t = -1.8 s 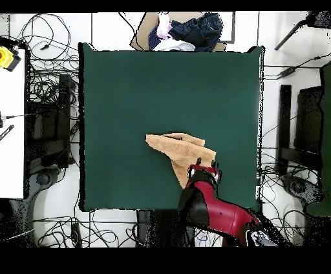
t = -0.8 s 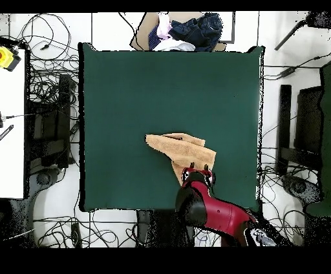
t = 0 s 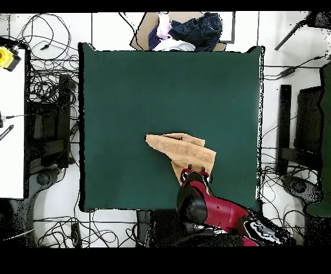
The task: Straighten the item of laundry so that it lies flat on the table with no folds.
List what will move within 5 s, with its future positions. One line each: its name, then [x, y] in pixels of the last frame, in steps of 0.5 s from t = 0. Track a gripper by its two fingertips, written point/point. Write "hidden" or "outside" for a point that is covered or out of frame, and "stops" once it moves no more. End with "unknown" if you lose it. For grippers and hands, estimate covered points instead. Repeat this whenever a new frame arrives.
gripper: [190, 167]/[199, 168] [193, 170]/[202, 171] [197, 172]/[205, 173] [196, 169]/[205, 170] [197, 169]/[206, 170] [198, 168]/[207, 169] [201, 166]/[210, 167] [199, 168]/[207, 169] stops

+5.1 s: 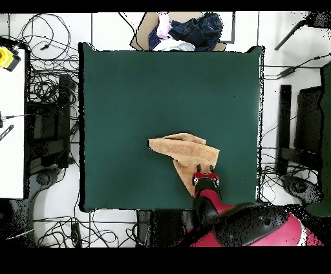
gripper: [198, 167]/[207, 167] [198, 167]/[207, 167] [198, 167]/[207, 167] [200, 168]/[209, 168] [206, 169]/[215, 169] [206, 170]/[215, 170] [204, 170]/[213, 170] [205, 168]/[213, 168] [205, 168]/[212, 168] [206, 167]/[206, 167] [206, 167]/[206, 167]

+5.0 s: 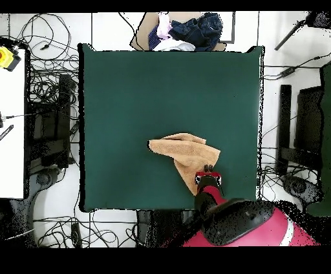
tan towel: [192, 161] [191, 160] [194, 160] [198, 161] [203, 161] [217, 165] [223, 168] [211, 159] [198, 158] [191, 162] [186, 165]
gripper: [206, 167]/[206, 167] [207, 166]/[207, 166] [213, 170]/[213, 170] [219, 172]/[219, 172] [224, 173]/[224, 173] [235, 186]/[235, 186] [239, 190]/[239, 190] [216, 181]/[216, 181] [187, 172]/[187, 172] [172, 165]/[172, 165] [158, 167]/[158, 167]

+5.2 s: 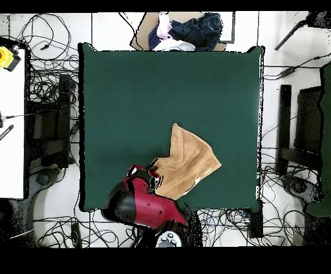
gripper: [151, 166]/[151, 166] [146, 165]/[146, 165] [144, 165]/[144, 165] [136, 161]/[144, 165] [134, 159]/[142, 163] [130, 155]/[139, 160] [139, 158]/[148, 163] [150, 163]/[159, 168] [155, 167]/[163, 172] [155, 168]/[163, 172] [155, 170]/[163, 174]

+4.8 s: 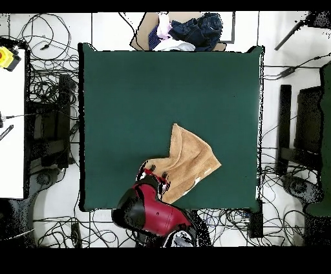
tan towel: [181, 167] [181, 167] [180, 167] [180, 165] [180, 164] [180, 162] [180, 158] [177, 152] [173, 148] stops
gripper: [155, 168]/[164, 172] [154, 170]/[163, 174] [156, 171]/[156, 171] [152, 167]/[152, 167] [151, 166]/[151, 166] [150, 155]/[150, 155] [151, 141]/[151, 141] [147, 131]/[147, 131] [142, 123]/[142, 123] [141, 120]/[142, 121] [138, 118]/[146, 123]

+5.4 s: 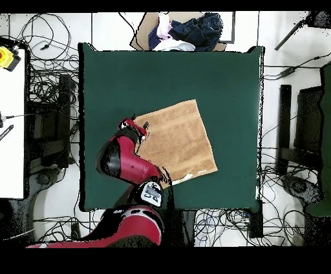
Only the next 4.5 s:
gripper: [138, 116]/[146, 122] [136, 124]/[143, 130] [137, 140]/[145, 146] [142, 153]/[150, 158] [149, 167]/[157, 172] [150, 179]/[158, 183] [149, 183]/[158, 186] [149, 183]/[158, 186] [149, 184]/[158, 186] [150, 186]/[158, 188]

